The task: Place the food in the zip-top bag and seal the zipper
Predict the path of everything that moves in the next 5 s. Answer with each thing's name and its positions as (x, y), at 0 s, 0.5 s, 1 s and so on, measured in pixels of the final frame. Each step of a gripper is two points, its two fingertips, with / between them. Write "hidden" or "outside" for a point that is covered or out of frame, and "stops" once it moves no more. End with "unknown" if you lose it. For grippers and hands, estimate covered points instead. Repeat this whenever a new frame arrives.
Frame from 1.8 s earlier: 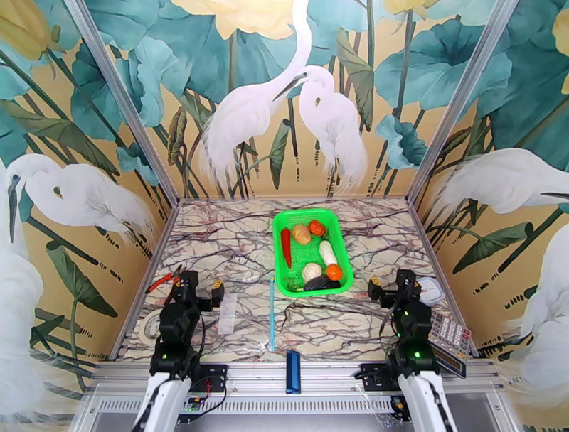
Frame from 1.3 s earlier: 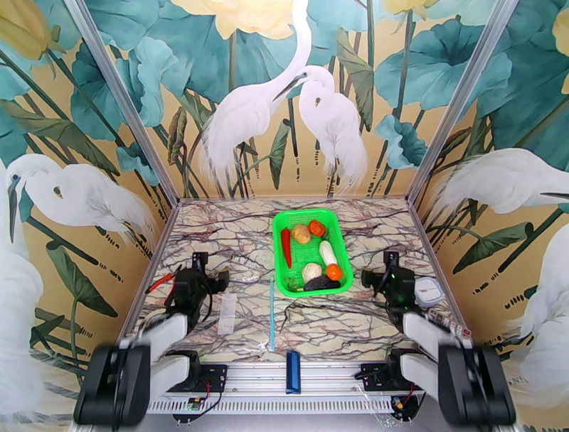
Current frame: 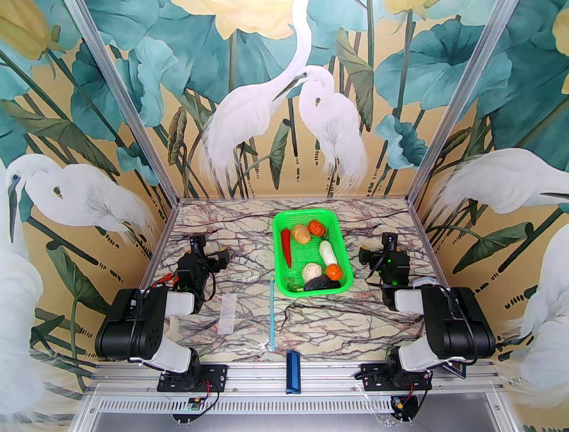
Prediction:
left gripper: (226, 250)/(197, 249) (226, 250)/(197, 249) (226, 250)/(197, 249) (226, 250)/(197, 249) (223, 249)/(201, 249) (220, 249)/(206, 248) (223, 255)/(213, 253) (235, 269)/(227, 267) (246, 284)/(240, 281) (256, 295)/(251, 291) (264, 304)/(260, 299)
right gripper: (363, 249)/(393, 249) (363, 249)/(393, 249) (363, 249)/(393, 249) (363, 249)/(393, 249) (364, 249)/(387, 249) (366, 248)/(382, 248) (367, 249)/(377, 248) (366, 250)/(374, 249) (365, 251)/(371, 250) (361, 253)/(366, 251) (355, 254)/(359, 253)

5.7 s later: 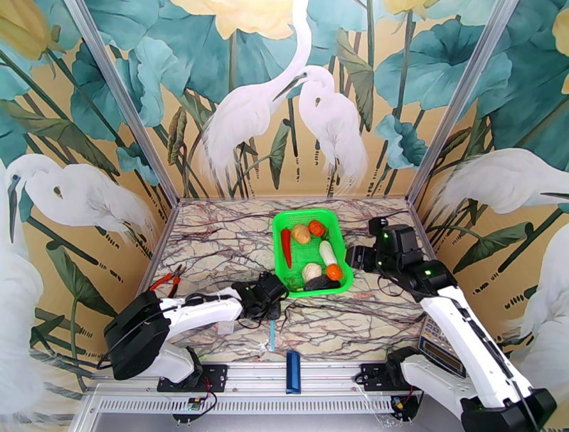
clear zip-top bag with blue zipper: (238, 314) (237, 313) (236, 312) (236, 301) (241, 282) (246, 267) (247, 267) (248, 265) (229, 254) (241, 256) (252, 258)
left gripper: (275, 317)/(273, 309) (272, 314)/(270, 308) (269, 310)/(267, 307) (262, 294)/(261, 291) (264, 272)/(264, 270) (266, 255)/(266, 254) (264, 255)/(264, 253) (252, 249)/(252, 247) (240, 235)/(240, 233) (254, 238)/(254, 236) (260, 239)/(260, 237)
right gripper: (346, 257)/(350, 255) (344, 258)/(349, 256) (343, 260)/(348, 258) (333, 258)/(337, 256) (296, 255)/(299, 251) (266, 251)/(267, 246) (266, 246)/(267, 243) (268, 243)/(268, 240) (261, 233)/(261, 227) (256, 228)/(257, 223) (260, 228)/(260, 225)

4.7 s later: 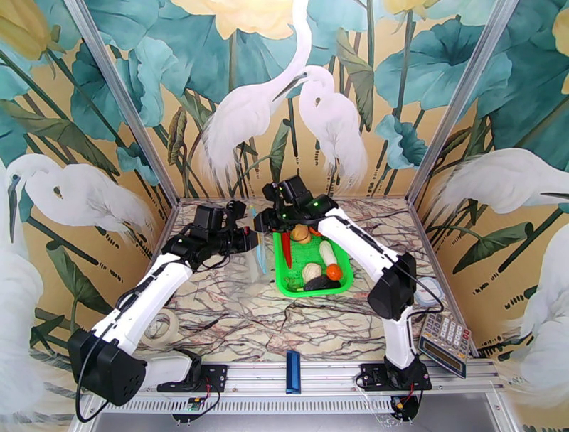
clear zip-top bag with blue zipper: (246, 257) (254, 255) (256, 239) (250, 237) (255, 249) (252, 247) (252, 239) stops
left gripper: (260, 239)/(260, 237) (258, 236)/(258, 234) (251, 220)/(251, 218) (234, 219)/(234, 217) (239, 239)/(239, 237) (247, 232)/(247, 230) (253, 227)/(253, 226) (257, 223)/(257, 221) (261, 224)/(261, 222) stops
right gripper: (254, 227)/(255, 221) (263, 226)/(263, 224) (269, 216)/(269, 213) (271, 220)/(271, 217) (273, 228)/(273, 225) (271, 229)/(271, 226) (278, 225)/(279, 220) (291, 223)/(295, 218) (294, 227)/(303, 225) (292, 228)/(303, 228) (283, 234)/(295, 233)

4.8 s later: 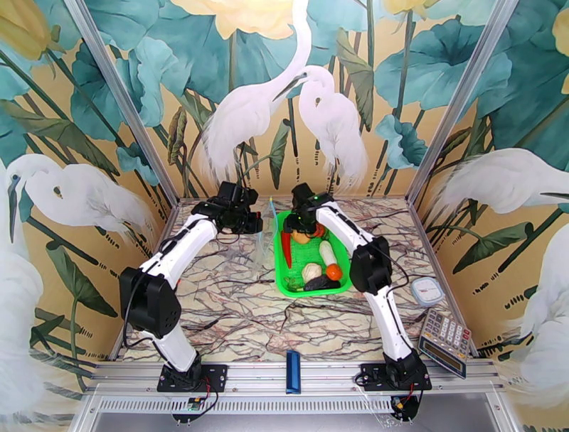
red chili pepper: (286, 246) (286, 246) (286, 246) (287, 246) (287, 246) (287, 238) (289, 218) (278, 198) (275, 198) (274, 206) (272, 214)
left gripper: (263, 225)/(263, 223) (263, 222)/(263, 221) (263, 221)/(263, 220) (263, 222)/(263, 220) (263, 222)/(263, 220) (263, 222)/(263, 220) (264, 221)/(264, 220) (265, 222)/(265, 220) (268, 219)/(268, 218) (267, 216)/(267, 214) (265, 212)/(265, 211)
right gripper: (284, 231)/(295, 231) (282, 237)/(294, 237) (282, 243)/(293, 242) (281, 246)/(292, 245) (281, 246)/(291, 244) (282, 238)/(292, 237) (284, 220)/(294, 219) (273, 201)/(283, 201) (270, 204)/(280, 204) (269, 213)/(279, 212) (267, 221)/(277, 220)

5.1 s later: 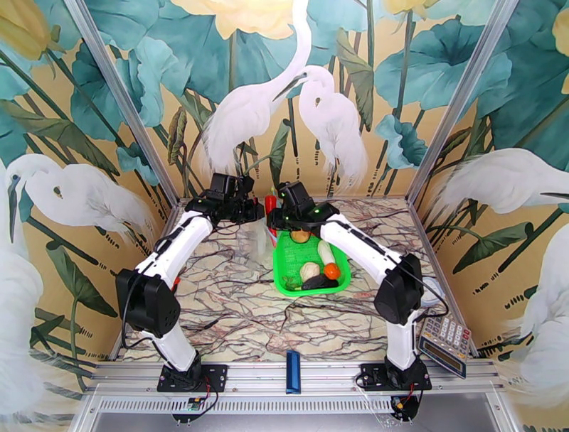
red chili pepper: (271, 216) (261, 234) (248, 245) stops
small orange fruit: (332, 271) (332, 271) (332, 271) (332, 271) (332, 271) (330, 271) (325, 267) hidden hidden (269, 230) (246, 252)
left gripper: (265, 212)/(265, 210) (264, 210)/(264, 208) (262, 214)/(262, 212) (259, 223)/(259, 222) (259, 225)/(259, 223) (258, 227)/(258, 225) (257, 227)/(257, 225) (257, 223)/(257, 221) (258, 218)/(258, 216) (260, 214)/(260, 212) (257, 213)/(257, 212)
right gripper: (267, 223)/(276, 221) (267, 219)/(279, 221) (287, 230)/(299, 231) (313, 264)/(333, 262) (319, 270)/(341, 266) (320, 273)/(339, 269) (316, 268)/(334, 265) (300, 236)/(315, 236) (279, 221)/(293, 221) (261, 228)/(276, 228) (270, 220)/(284, 224)

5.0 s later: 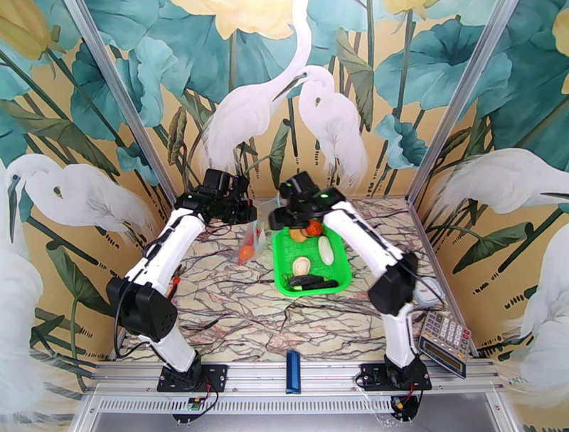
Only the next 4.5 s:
cream garlic bulb: (300, 266) (300, 266) (300, 266) (300, 266) (301, 260) (293, 225) (279, 214) (273, 224) (269, 229) (258, 241)
right gripper: (270, 220)/(284, 224) (293, 253)/(309, 252) (292, 257)/(310, 257) (291, 262)/(310, 262) (293, 255)/(311, 256) (286, 216)/(302, 220) (272, 206)/(288, 210) (266, 212)/(282, 217) (264, 213)/(280, 219) (276, 215)/(291, 220)

